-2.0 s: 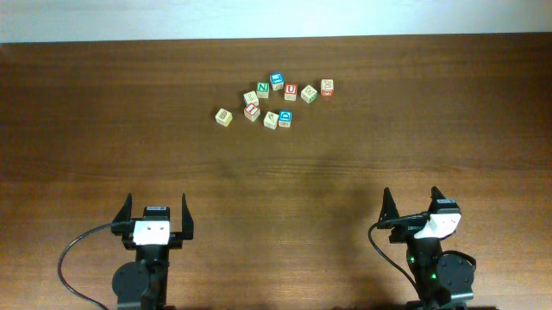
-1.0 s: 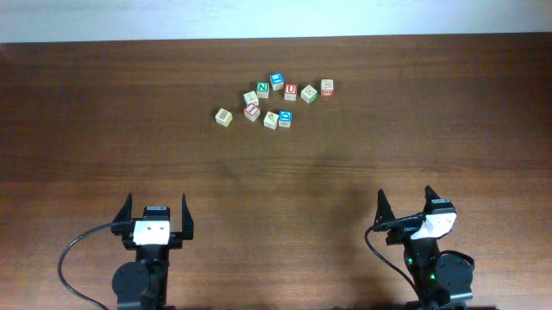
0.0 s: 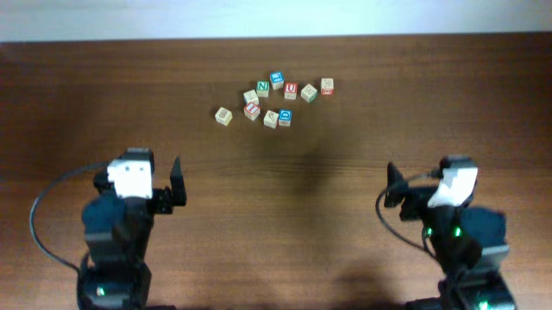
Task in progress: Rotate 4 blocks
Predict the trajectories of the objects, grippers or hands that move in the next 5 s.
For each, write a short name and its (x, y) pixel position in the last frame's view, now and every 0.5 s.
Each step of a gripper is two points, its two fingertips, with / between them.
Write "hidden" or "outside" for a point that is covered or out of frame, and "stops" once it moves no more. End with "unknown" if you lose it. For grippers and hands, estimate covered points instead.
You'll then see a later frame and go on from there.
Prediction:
blue D letter block: (285, 119) (285, 119) (285, 119) (292, 127) (307, 159) stops
cream picture block: (271, 121) (271, 121) (271, 121) (271, 121) (271, 121) (271, 121) (271, 121) (277, 137) (283, 153) (274, 160) (274, 160)
robot's left gripper: (124, 160)/(175, 161) (138, 103)/(184, 103) (125, 108)/(171, 100) (125, 111)/(172, 102) (126, 116)/(172, 107) (126, 116)/(172, 108) (102, 112)/(149, 98) (94, 116)/(140, 100) stops
robot's right gripper: (390, 164)/(438, 161) (334, 104)/(369, 103) (276, 102)/(296, 104) (288, 122)/(296, 123) (303, 156)/(311, 156) (290, 122)/(308, 123) (253, 110)/(270, 110) (269, 115)/(280, 117) (277, 146)/(287, 147) (260, 132)/(285, 131) (245, 121)/(269, 117)

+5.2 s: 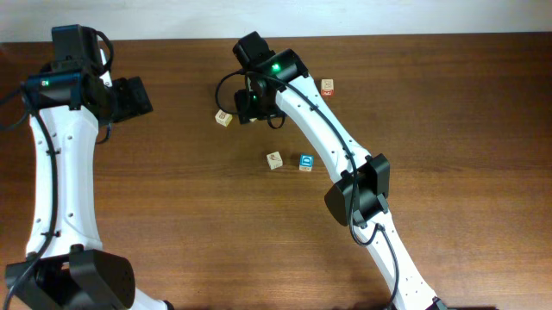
cream picture block: (274, 160) (274, 160) (274, 160) (274, 160) (276, 160) (285, 158) stops
red I letter block: (252, 112) (252, 112) (252, 112) hidden (261, 163) (267, 163) stops
robot's right gripper: (242, 117)/(266, 112) (241, 114)/(265, 110) (234, 112)/(257, 105) (249, 125)/(258, 123) (255, 165)/(266, 163) (257, 163)/(275, 159) (238, 135)/(260, 132) (235, 131)/(257, 128) (225, 119)/(248, 116) (213, 106)/(236, 106) (215, 107)/(237, 108)

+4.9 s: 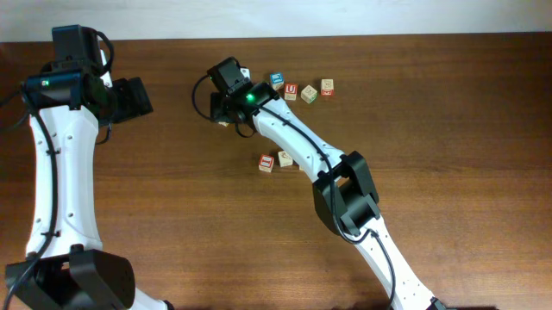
yellow-sided wooden block: (223, 117) hidden hidden hidden hidden (248, 170) stops
robot's left gripper: (95, 120)/(141, 104) (94, 121)/(141, 104) (94, 121)/(141, 104) (94, 121)/(141, 105) (94, 121)/(141, 105) (94, 121)/(141, 105) (88, 124)/(137, 106) (100, 127)/(149, 110) (149, 113)/(198, 105) (168, 115)/(213, 107) (169, 106)/(214, 98)
robot's right gripper: (215, 110)/(237, 111) (216, 107)/(238, 109) (217, 118)/(234, 119) (231, 118)/(241, 116) (244, 149)/(253, 148) (228, 150)/(249, 148) (279, 66)/(313, 65) (301, 118)/(337, 114) (361, 115)/(396, 115) (319, 126)/(348, 126) (304, 131)/(332, 130)

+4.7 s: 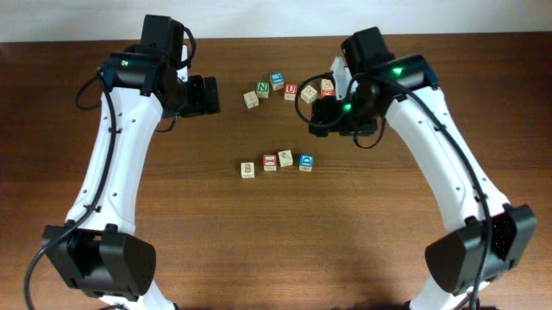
cream picture block: (285, 158) (285, 158) (285, 158) (285, 158) (285, 158) (286, 159) (286, 160) (289, 164) (293, 169) (298, 167) (302, 164)
robot's left gripper: (168, 110)/(213, 102) (174, 108)/(217, 101) (170, 107)/(213, 98) (150, 103)/(193, 91) (150, 103)/(193, 91) (150, 104)/(193, 92) (150, 105)/(193, 92) (150, 105)/(193, 92) (144, 106)/(188, 94) (135, 108)/(179, 94) (135, 108)/(178, 95)
robot's right gripper: (310, 130)/(337, 129) (303, 129)/(331, 128) (282, 132)/(302, 131) (276, 142)/(295, 141) (277, 142)/(297, 142) (276, 150)/(293, 150) (279, 149)/(295, 149) (284, 158)/(296, 158) (279, 166)/(285, 164) (283, 169)/(286, 168) (272, 149)/(279, 147)

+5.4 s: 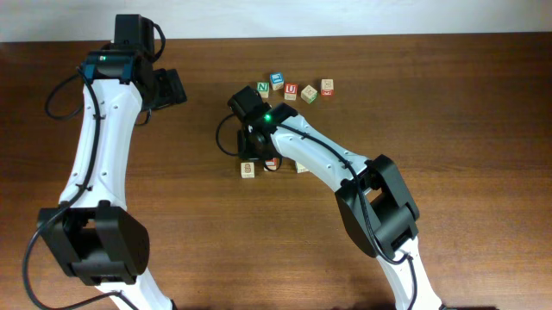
cream picture block: (302, 164) (306, 164) (310, 164) hidden hidden (310, 164) (315, 164) stops
red I letter block: (270, 162) (285, 162) (298, 163) hidden hidden (298, 163) stops
yellow-sided wooden block: (248, 170) (248, 170) (248, 170) (248, 170) (256, 170) (279, 160) (290, 159) stops
robot's left gripper: (129, 110)/(173, 96) (129, 111)/(173, 97) (129, 111)/(172, 97) (104, 116)/(147, 99) (104, 118)/(148, 101) (104, 118)/(148, 101) (104, 118)/(148, 101) (106, 119)/(149, 102) (106, 120)/(149, 103) (136, 115)/(171, 102) (200, 122)/(235, 116)
robot's right gripper: (252, 152)/(256, 152) (267, 160)/(271, 159) (279, 153)/(284, 153) (220, 156)/(227, 154) (236, 175)/(243, 173) (262, 158)/(269, 157) (268, 157)/(279, 157) (289, 143)/(292, 143) (293, 150)/(295, 150) (327, 99)/(335, 100) (355, 142)/(355, 142)

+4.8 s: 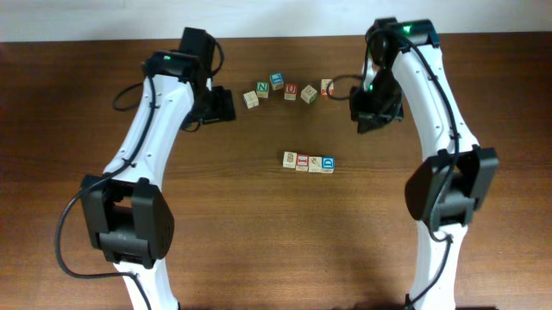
blue D letter block: (328, 164) (328, 164) (306, 162) stops
cream picture block: (315, 164) (315, 164) (294, 163) stops
red I letter block: (302, 163) (302, 163) (281, 162) stops
yellow-sided wooden block: (290, 159) (290, 159) (268, 161) stops
robot's left gripper: (192, 122)/(226, 116) (201, 120)/(235, 115) (209, 128)/(243, 123) (244, 145)/(244, 145) (202, 131)/(204, 131) (195, 133)/(199, 131) (195, 133)/(200, 131) (195, 133)/(200, 131) (167, 134)/(172, 132) (167, 137)/(173, 135) (174, 139)/(178, 137)
robot's right gripper: (359, 130)/(359, 130) (340, 161)/(340, 161) (315, 158)/(315, 158) (311, 158)/(312, 158) (281, 125)/(283, 124) (264, 144)/(265, 144) (267, 149)/(267, 149) (265, 148)/(266, 148) (248, 155)/(250, 154) (252, 161)/(255, 161) (258, 118)/(263, 117)

